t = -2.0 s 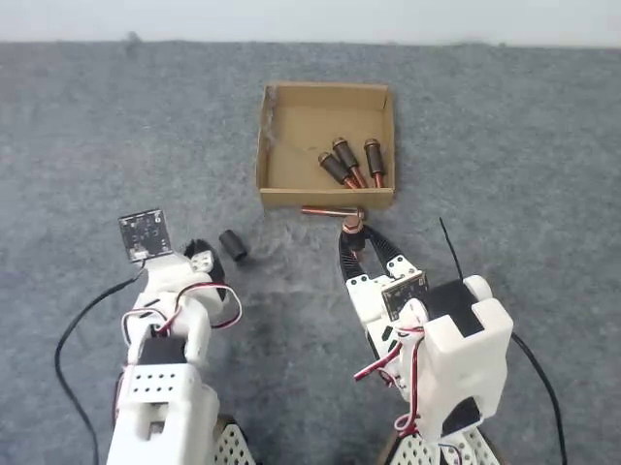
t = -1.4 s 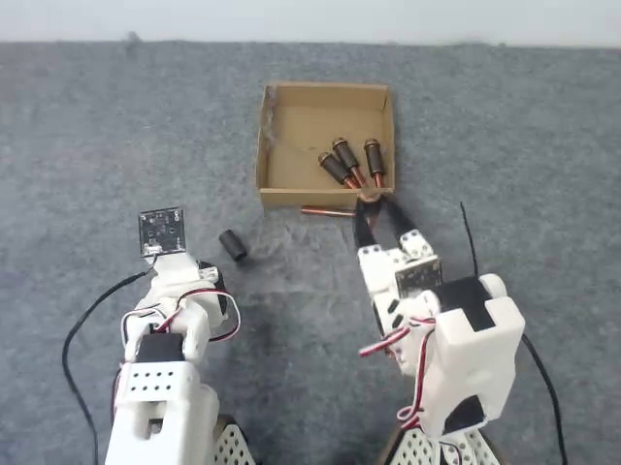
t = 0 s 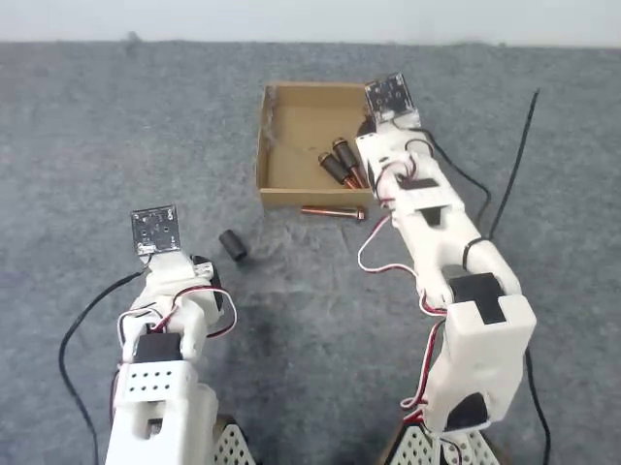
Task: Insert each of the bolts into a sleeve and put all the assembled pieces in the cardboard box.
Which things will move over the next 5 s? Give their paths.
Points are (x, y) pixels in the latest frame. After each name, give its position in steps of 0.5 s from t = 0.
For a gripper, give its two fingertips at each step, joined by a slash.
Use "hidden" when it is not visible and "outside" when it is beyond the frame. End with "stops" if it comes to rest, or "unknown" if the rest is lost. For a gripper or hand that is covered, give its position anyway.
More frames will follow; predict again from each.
assembled bolt and sleeve: (374, 132) hidden hidden hidden (379, 152) hidden (379, 152) stops
left gripper: (188, 260)/(196, 258) (188, 260)/(196, 258) (188, 260)/(196, 258) (188, 260)/(196, 258) (188, 260)/(196, 258) (182, 262)/(190, 260) (151, 267)/(159, 263) (126, 267)/(134, 263) (122, 269)/(130, 265) stops
right gripper: (363, 128)/(382, 122) (366, 136)/(385, 131) (370, 144)/(387, 140) (368, 145)/(390, 141) (370, 164)/(393, 158) (351, 206)/(374, 197) (302, 244)/(322, 228) (257, 263)/(274, 243) (244, 266)/(261, 246) (229, 257)/(246, 237) (225, 255)/(244, 236)

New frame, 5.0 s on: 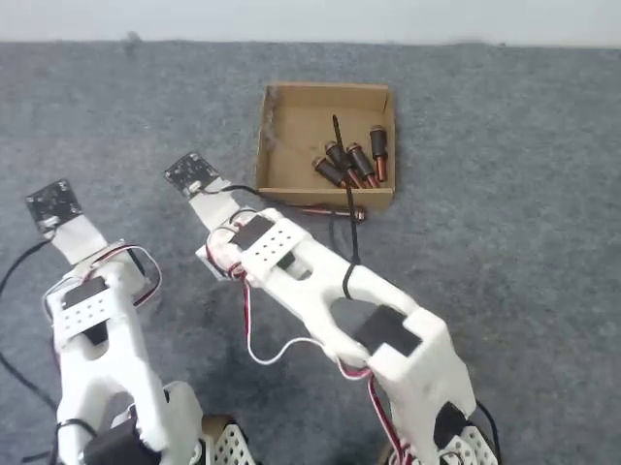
black sleeve: hidden hidden hidden hidden (278, 241) (348, 232) (379, 252) hidden hidden hidden hidden
left gripper: (121, 271)/(129, 267) (121, 271)/(129, 267) (121, 271)/(129, 267) (121, 271)/(129, 267) (122, 270)/(130, 266) (125, 270)/(133, 266) (129, 269)/(137, 265) (132, 269)/(141, 266) (208, 255)/(217, 259) (287, 235)/(293, 248) (320, 213)/(323, 234)
right gripper: (225, 255)/(244, 236) (223, 252)/(242, 237) (224, 249)/(240, 237) (233, 246)/(247, 236) (270, 243)/(286, 233) (338, 233)/(357, 226) (402, 264)/(422, 260) (482, 294)/(503, 296) (494, 319)/(514, 321) stops

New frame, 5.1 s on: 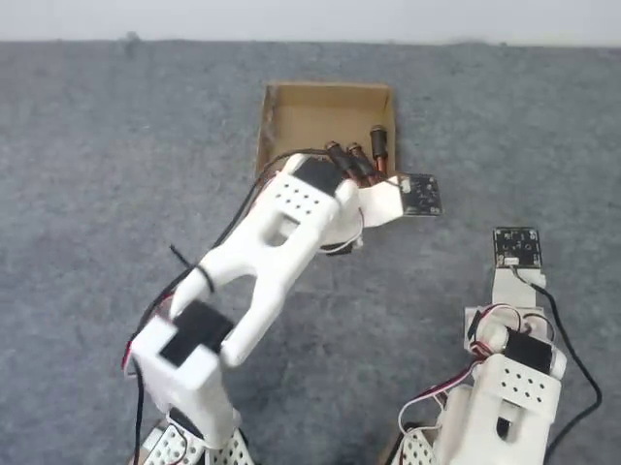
left gripper: (327, 208)/(329, 232) (334, 202)/(335, 226) (340, 196)/(341, 221) (343, 201)/(344, 213) (343, 204)/(349, 213) (343, 206)/(351, 215) (322, 219)/(331, 226) (271, 236)/(281, 240) (213, 254)/(223, 255) (155, 271)/(166, 269) (155, 273)/(166, 271)
right gripper: (494, 319)/(514, 321) (494, 319)/(514, 321) (494, 319)/(514, 321) (494, 319)/(514, 321) (494, 319)/(514, 321) (494, 319)/(514, 321) (494, 319)/(514, 321) (462, 297)/(482, 297) (422, 271)/(442, 267) (382, 244)/(402, 237) (354, 225)/(374, 217)

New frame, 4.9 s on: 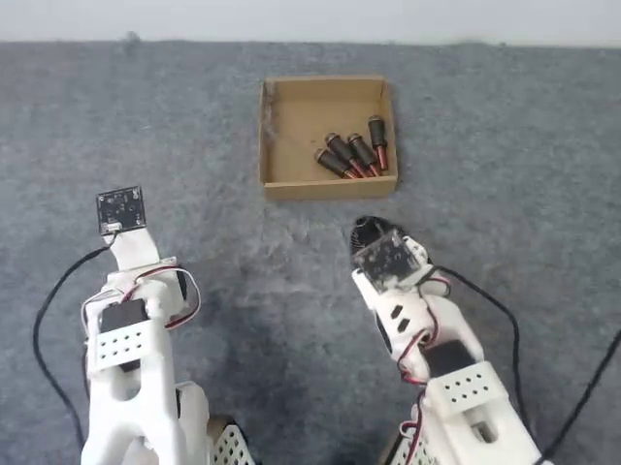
black sleeve: (367, 231) (365, 218) (355, 199) (339, 195) (332, 215) (333, 234) (336, 242) stops
copper bolt: hidden hidden hidden hidden hidden hidden (212, 189) (284, 186) (322, 183) (330, 188) (330, 193)
left gripper: (155, 273)/(166, 271) (155, 273)/(166, 271) (155, 273)/(166, 271) (155, 273)/(166, 271) (155, 271)/(166, 270) (170, 232)/(183, 230) (204, 180)/(219, 178) (275, 172)/(292, 174) (315, 170)/(331, 173) (323, 175)/(338, 178) (322, 181)/(337, 184)
right gripper: (354, 228)/(375, 220) (351, 214)/(373, 205) (343, 193)/(365, 186) (328, 191)/(350, 185) (320, 212)/(342, 205) (321, 232)/(342, 224) (324, 239)/(344, 232) stops

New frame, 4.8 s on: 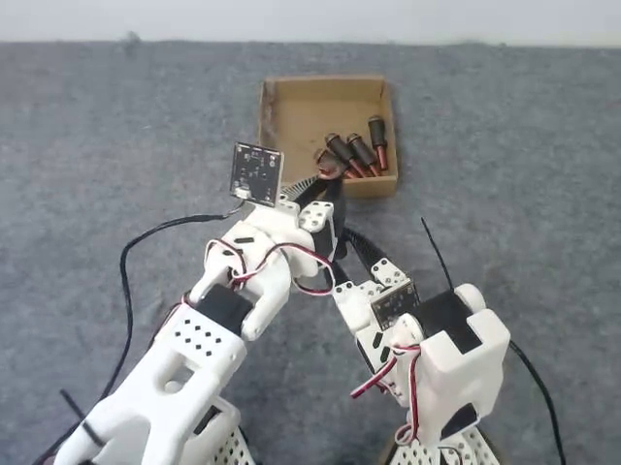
black sleeve: (336, 242) (338, 239) (343, 235) (347, 230) (353, 228) stops
copper bolt: (330, 190) (330, 198) (334, 207) (340, 217) (349, 223) (356, 226) stops
left gripper: (322, 177)/(338, 180) (322, 186)/(337, 189) (326, 195)/(341, 199) (331, 205)/(346, 208) (339, 211)/(355, 215) (343, 214)/(361, 220) (340, 213)/(358, 224) (315, 212)/(330, 225) (258, 215)/(268, 222) (201, 218)/(207, 218) (183, 252)/(190, 251)
right gripper: (324, 239)/(344, 232) (327, 235)/(348, 227) (331, 231)/(352, 223) (336, 226)/(357, 218) (341, 223)/(363, 216) stops

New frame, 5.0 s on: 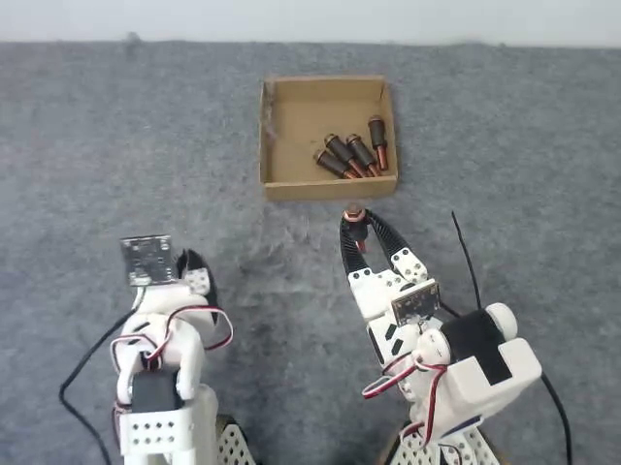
cardboard box: (328, 138) (328, 138) (328, 138) (328, 138) (328, 138) (328, 138) (326, 144) (316, 166) (310, 195) stops
assembled bolt and sleeve: (378, 141) (378, 141) hidden hidden hidden (379, 142) (380, 143) hidden (362, 191) stops
assembled bolt and sleeve: (336, 165) (336, 165) (336, 165) (334, 168) (331, 171) (329, 174) (329, 180) (331, 197) hidden hidden hidden
assembled bolt and sleeve: (345, 155) (345, 155) (345, 155) (342, 157) (339, 159) (336, 161) (335, 166) (330, 188) (321, 220) stops
assembled bolt and sleeve: (364, 154) (364, 154) hidden hidden (357, 158) hidden hidden (352, 175) hidden hidden hidden
black sleeve: (357, 227) (359, 159) (347, 116) (355, 132) (362, 145) hidden hidden hidden (349, 199) stops
copper bolt: (357, 228) (359, 160) (349, 120) (358, 137) (365, 151) hidden hidden hidden (352, 204) stops
left gripper: (183, 252)/(190, 251) (187, 264)/(195, 264) stops
right gripper: (344, 223)/(368, 215) (346, 154)/(371, 148) (336, 113)/(357, 107) (345, 131)/(365, 124) (351, 146)/(370, 139) (343, 155)/(366, 145) (345, 160)/(373, 148) (339, 178)/(370, 163) (314, 215)/(352, 183) (355, 222)/(381, 202) (395, 229)/(410, 220)

